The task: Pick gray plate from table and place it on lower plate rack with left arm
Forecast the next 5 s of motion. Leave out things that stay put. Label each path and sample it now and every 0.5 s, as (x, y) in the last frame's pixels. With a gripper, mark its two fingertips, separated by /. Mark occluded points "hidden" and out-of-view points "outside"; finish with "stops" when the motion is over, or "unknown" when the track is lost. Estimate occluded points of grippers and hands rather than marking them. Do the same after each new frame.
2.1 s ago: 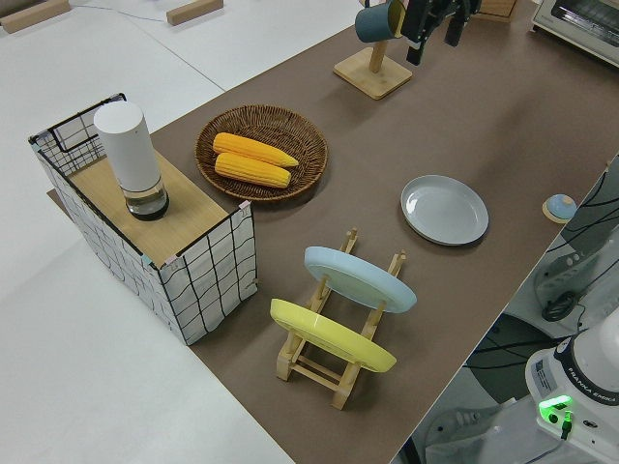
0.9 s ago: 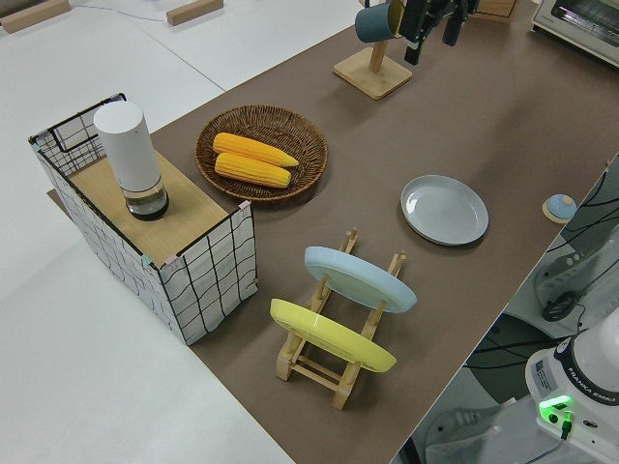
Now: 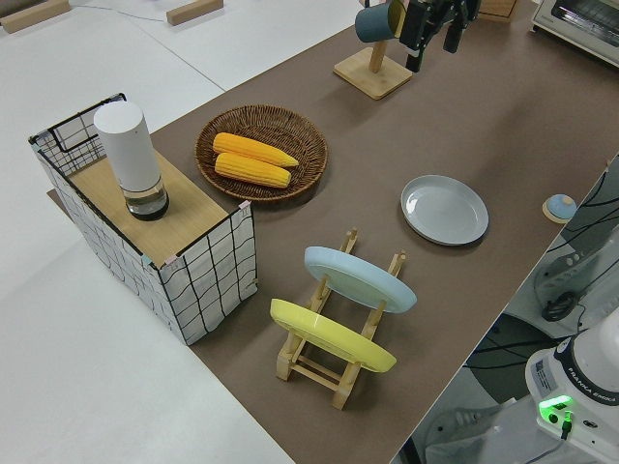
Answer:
robot's left gripper: (447, 52)/(413, 69) (448, 68)/(414, 86) (440, 97)/(408, 115) (435, 127)/(405, 146) (433, 156)/(403, 174) (431, 184)/(400, 201) (428, 196)/(397, 213) (424, 205)/(394, 221) (423, 209)/(395, 224) (409, 216)/(405, 218) (407, 216)/(407, 216)

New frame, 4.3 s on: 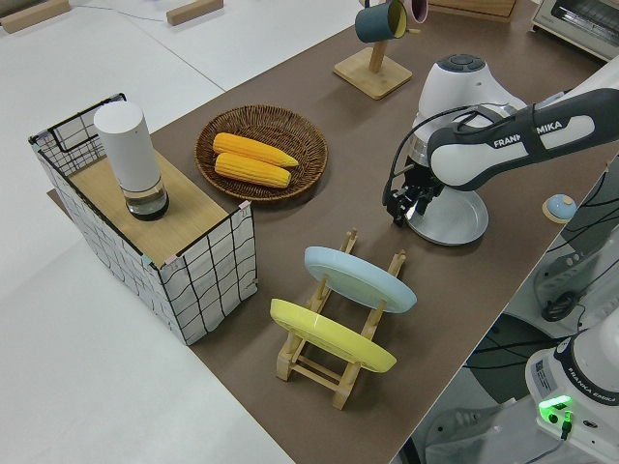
gray plate: (445, 210) (443, 208) (440, 206) (439, 200) (441, 182) (443, 164) (441, 153) (438, 143) (430, 139) (414, 152) (395, 170)
robot's left gripper: (416, 213)/(398, 223) (409, 216)/(405, 218) (407, 216)/(406, 216) (403, 214)/(402, 214) (408, 186)/(407, 186) (410, 165)/(409, 165) (411, 147)/(411, 148) (410, 137)/(409, 137) (415, 119)/(415, 119) (404, 135)/(403, 135) (381, 157)/(381, 157)

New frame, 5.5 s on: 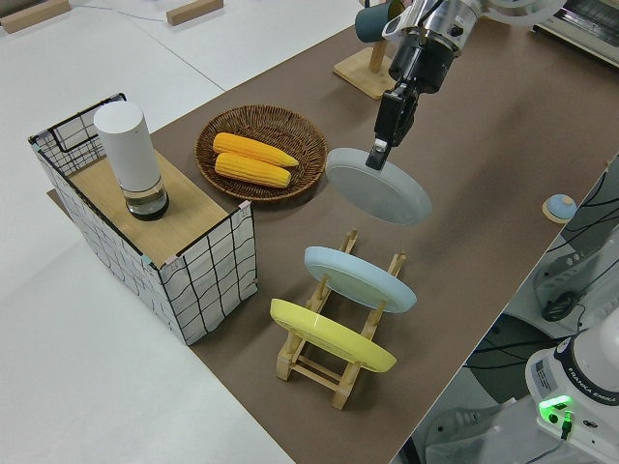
gray plate: (378, 187) (374, 206) (373, 218) (376, 219) (380, 220) (381, 227) (381, 234) stops
robot's left gripper: (373, 168)/(373, 168) (367, 196)/(367, 196) (372, 201)/(372, 201) (380, 201)/(380, 201) (382, 209)/(382, 209) (381, 216)/(381, 216) (383, 216)/(382, 206) (384, 209)/(383, 197) (388, 151)/(387, 147) (413, 93)/(403, 102) (434, 57)/(409, 71)

